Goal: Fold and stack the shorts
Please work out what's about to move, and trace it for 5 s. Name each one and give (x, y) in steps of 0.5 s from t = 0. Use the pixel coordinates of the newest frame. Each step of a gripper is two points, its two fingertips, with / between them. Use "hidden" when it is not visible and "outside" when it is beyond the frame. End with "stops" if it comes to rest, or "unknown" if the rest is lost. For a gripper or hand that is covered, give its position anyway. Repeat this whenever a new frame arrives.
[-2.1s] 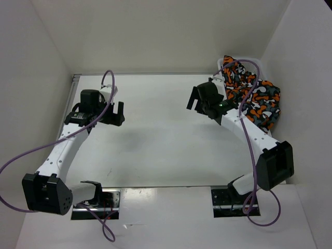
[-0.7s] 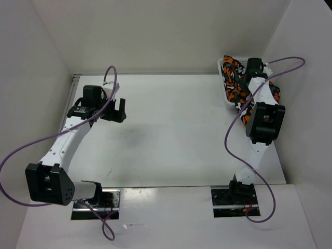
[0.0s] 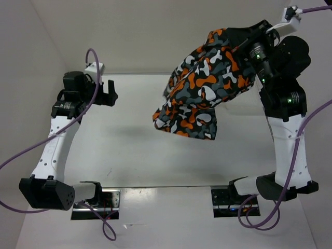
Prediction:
orange camouflage shorts: (201, 88) (169, 123) (162, 130) (154, 126) (143, 121) (144, 127) (144, 127) (144, 126) (148, 117) (154, 86) (151, 104)
robot's left gripper: (100, 92)/(118, 95) (101, 98)/(117, 101) (122, 135)/(135, 140) (133, 121)/(133, 121) (113, 74)/(125, 77) (113, 113)/(126, 117) (129, 158)/(139, 166) (136, 156)/(145, 165) (130, 127)/(130, 127) (99, 63)/(99, 63) (98, 118)/(113, 120)
robot's right gripper: (226, 29)/(226, 29) (186, 93)/(196, 99) (197, 117)/(211, 124) (192, 134)/(192, 134) (149, 155)/(162, 151) (177, 136)/(191, 142) (184, 134)/(194, 142) (185, 140)/(187, 142) (191, 121)/(191, 121) (195, 50)/(195, 50) (200, 120)/(210, 131)

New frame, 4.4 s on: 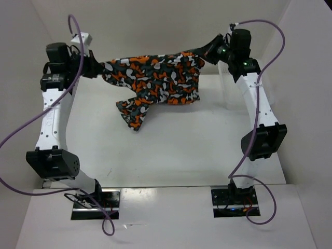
orange camouflage shorts: (154, 83) (151, 101) (148, 119) (148, 121) (147, 121) (139, 116) (139, 117) (136, 109) (140, 98) (148, 112) (149, 119)
robot's left gripper: (102, 67)/(102, 67) (98, 108)/(110, 110) (105, 133)/(105, 133) (108, 138)/(118, 138) (121, 132)/(121, 132) (104, 108)/(104, 108) (105, 112)/(105, 112) (104, 112)/(104, 112) (97, 72)/(97, 72) (112, 125)/(112, 125) (103, 136)/(113, 134)
robot's right gripper: (196, 52)/(196, 52) (199, 114)/(207, 122) (198, 136)/(201, 138) (187, 140)/(195, 149) (185, 135)/(193, 143) (183, 136)/(191, 144) (166, 148)/(175, 154) (173, 138)/(173, 138) (194, 74)/(194, 74) (200, 134)/(200, 134) (202, 130)/(202, 130)

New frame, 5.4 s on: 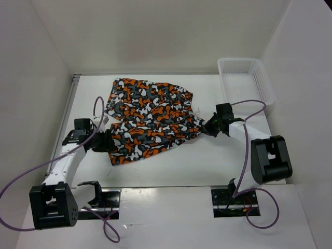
orange camouflage shorts: (149, 119) (149, 119) (149, 119) (149, 119) (148, 102) (147, 83) (158, 89) (163, 116) (162, 119) (160, 123) (160, 123)
robot's left gripper: (108, 147)/(116, 148) (115, 142)/(124, 143) (116, 140)/(125, 141) (116, 147)/(123, 148) (118, 139)/(118, 139) (108, 73)/(108, 73) (105, 91)/(105, 91) (108, 138)/(116, 136) (107, 144)/(116, 142) (111, 164)/(122, 160) (119, 166)/(119, 166)
robot's right gripper: (201, 131)/(201, 131) (201, 130)/(201, 130) (201, 130)/(201, 130) (201, 129)/(201, 129) (201, 126)/(201, 126) (199, 68)/(199, 68) (203, 104)/(203, 104) (205, 138)/(208, 141) (203, 140)/(211, 148) (200, 146)/(208, 154) (200, 143)/(206, 150)

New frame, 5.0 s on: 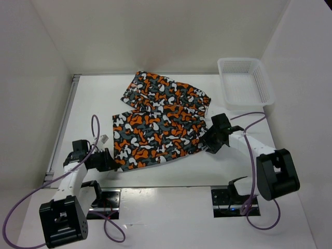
orange camouflage shorts: (160, 123) (161, 118) (161, 121) (161, 121) (161, 121) (161, 121) (158, 118) stops
robot's left gripper: (119, 166)/(119, 166) (113, 153)/(113, 153) (99, 133)/(113, 132) (108, 164)/(120, 162) (109, 158)/(119, 158) (112, 154)/(112, 154) (101, 154)/(115, 153) (102, 152)/(115, 150) (107, 148)/(118, 148) (102, 156)/(114, 155) (110, 153)/(110, 153)
robot's right gripper: (200, 143)/(206, 150) (200, 148)/(200, 148) (193, 146)/(202, 158) (195, 144)/(204, 157) (195, 144)/(204, 156) (196, 147)/(203, 157) (194, 146)/(197, 150) stops

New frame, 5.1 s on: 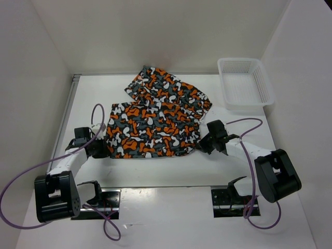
orange camouflage shorts: (157, 116) (157, 107) (153, 91) (145, 95) (134, 120) (144, 123) (145, 118) (149, 125) (153, 134) (152, 139) (147, 144)
robot's left gripper: (111, 154)/(111, 154) (106, 120)/(106, 120) (82, 59)/(82, 59) (41, 27)/(41, 27) (88, 51)/(88, 51) (104, 64)/(104, 64) (105, 71)/(105, 71) (106, 98)/(106, 98) (114, 139)/(114, 139) (107, 140)/(107, 140) (94, 132)/(109, 132)
robot's right gripper: (196, 146)/(196, 147) (198, 121)/(198, 121) (204, 84)/(204, 84) (228, 90)/(228, 90) (197, 104)/(197, 104) (191, 95)/(191, 95) (191, 95)/(191, 95) (197, 106)/(197, 106) (203, 131)/(203, 131) (200, 139)/(200, 139) (188, 155)/(201, 164)

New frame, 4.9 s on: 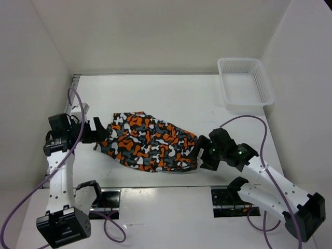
robot's left gripper: (95, 133)/(109, 133) (104, 118)/(110, 119) (119, 129)/(125, 129) (117, 124)/(124, 126) (117, 127)/(125, 129) (116, 124)/(124, 126) (121, 127)/(121, 127) (113, 125)/(124, 128) (114, 115)/(126, 118) (116, 109)/(127, 112) (117, 124)/(129, 126)
robot's right gripper: (187, 157)/(200, 165) (190, 144)/(201, 154) (189, 146)/(200, 156) (189, 146)/(200, 156) (189, 147)/(200, 156) (190, 143)/(202, 153) (191, 143)/(203, 153) (191, 143)/(203, 153) (192, 139)/(204, 149) (192, 139)/(204, 149) (190, 151)/(202, 161)

